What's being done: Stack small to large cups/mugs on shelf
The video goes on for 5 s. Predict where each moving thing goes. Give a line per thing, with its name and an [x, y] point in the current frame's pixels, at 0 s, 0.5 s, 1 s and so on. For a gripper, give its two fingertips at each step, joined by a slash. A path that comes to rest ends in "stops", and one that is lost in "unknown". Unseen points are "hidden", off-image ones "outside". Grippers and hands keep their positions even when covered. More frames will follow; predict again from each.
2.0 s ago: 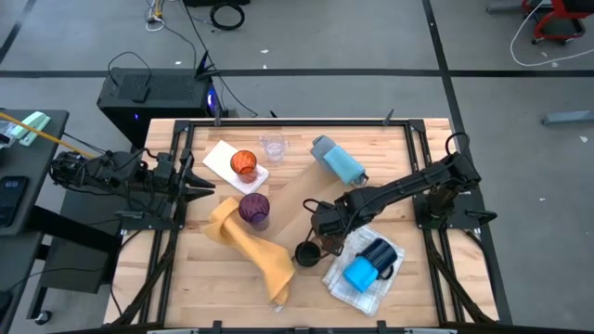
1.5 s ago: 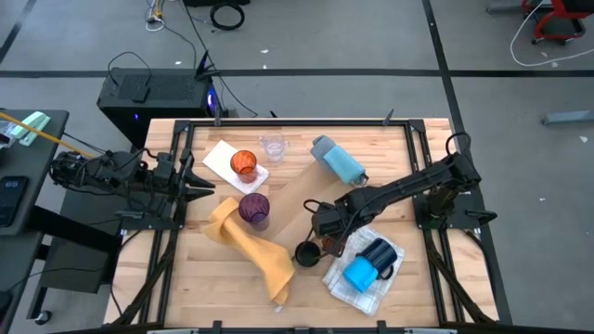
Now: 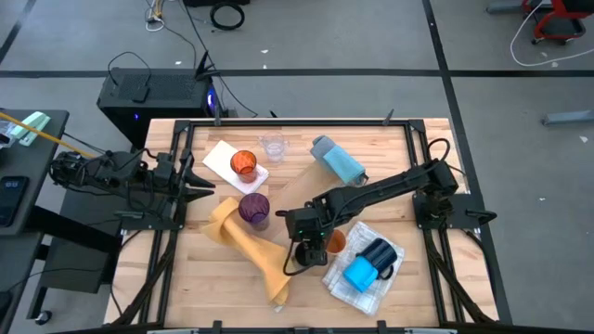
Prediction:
black cup: [307, 254] [307, 254] [307, 254] [307, 254] [309, 257] [305, 265] [299, 247] [294, 223] [292, 202] [290, 194] [287, 194]
robot's right gripper: [306, 251]/[306, 241] [304, 250]/[304, 241] [304, 249]/[304, 240] [304, 251]/[304, 243] [307, 254]/[307, 248] [305, 252]/[305, 252] [300, 238]/[300, 238] [299, 198]/[299, 198] [299, 178]/[299, 178] [296, 181]/[296, 181] [291, 181]/[291, 181]

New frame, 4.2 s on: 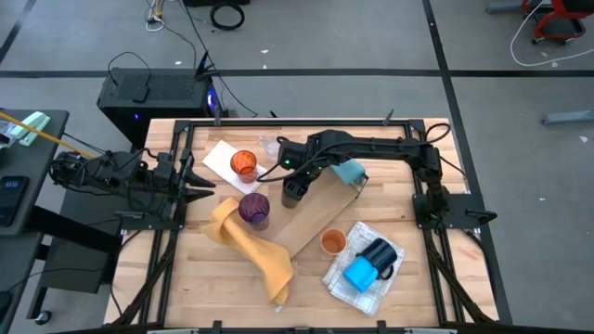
robot's right gripper: [299, 180]/[299, 180] [293, 181]/[293, 181] [292, 182]/[292, 182] [292, 181]/[292, 181] [292, 184]/[292, 183] [290, 185]/[290, 184] [288, 188]/[290, 186] [286, 189]/[288, 186] stops

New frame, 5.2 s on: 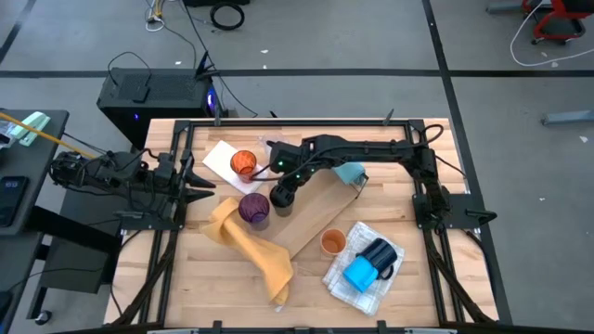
robot's right gripper: [281, 189]/[284, 185] [282, 186]/[284, 182] [278, 178]/[281, 174] [294, 195]/[296, 190] [322, 239]/[323, 233] [354, 284]/[352, 277] [378, 293]/[374, 283] [373, 291]/[369, 282] [372, 290]/[368, 281] [370, 288]/[366, 279] [374, 293]/[369, 284]

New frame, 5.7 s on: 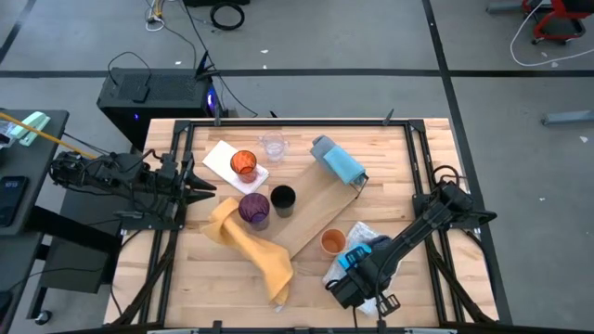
bright blue mug: [355, 261] [351, 261] [344, 264] [320, 224] [340, 197] [332, 209] [260, 239] [250, 245] [283, 189] [331, 166] [319, 173]
robot's right gripper: [373, 287]/[373, 286] [371, 288]/[371, 288] [362, 296]/[361, 296] [306, 254]/[306, 254] [315, 211]/[315, 210] [305, 226]/[306, 225] [255, 279]/[255, 278] [258, 291]/[258, 290] [283, 215]/[283, 214] [326, 194]/[325, 194] [308, 193]/[308, 193]

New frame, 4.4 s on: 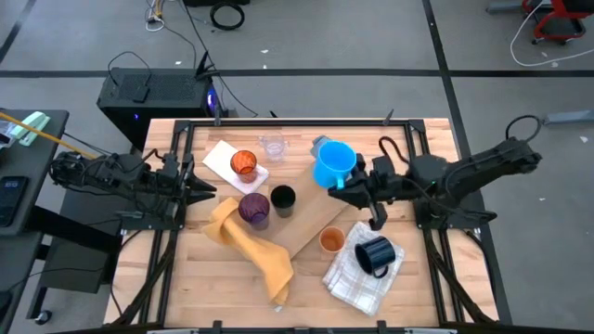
bright blue mug: [333, 165] [321, 172] [312, 178] [310, 180] [314, 180] [315, 181] [312, 184] [308, 187] [305, 186] stops
robot's right gripper: [329, 192]/[328, 191] [312, 192]/[312, 192] [305, 198]/[305, 197] [302, 199]/[302, 199] [305, 198]/[305, 197] [307, 198]/[307, 198] [304, 205]/[304, 204] [299, 207]/[299, 207] stops

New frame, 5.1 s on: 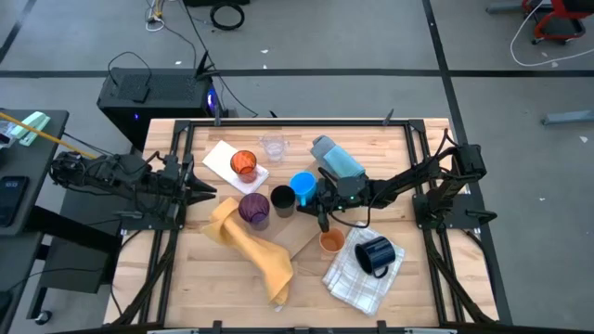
robot's left gripper: [218, 191]/[217, 196] [218, 192]/[217, 197] [218, 192]/[217, 197] [218, 192]/[217, 198] [218, 193]/[217, 198] [218, 193]/[217, 198] [218, 193]/[217, 198] [218, 192]/[217, 197] [233, 160]/[235, 165] [254, 132]/[258, 137] [279, 125]/[281, 133]
robot's right gripper: [296, 209]/[296, 208] [297, 211]/[297, 208] [298, 211]/[298, 208] [298, 212]/[299, 208] [302, 210]/[302, 206] [304, 211]/[304, 208] [309, 210]/[309, 206] [321, 202]/[320, 198] [332, 161]/[331, 156] [347, 147]/[348, 142] [359, 165]/[359, 160]

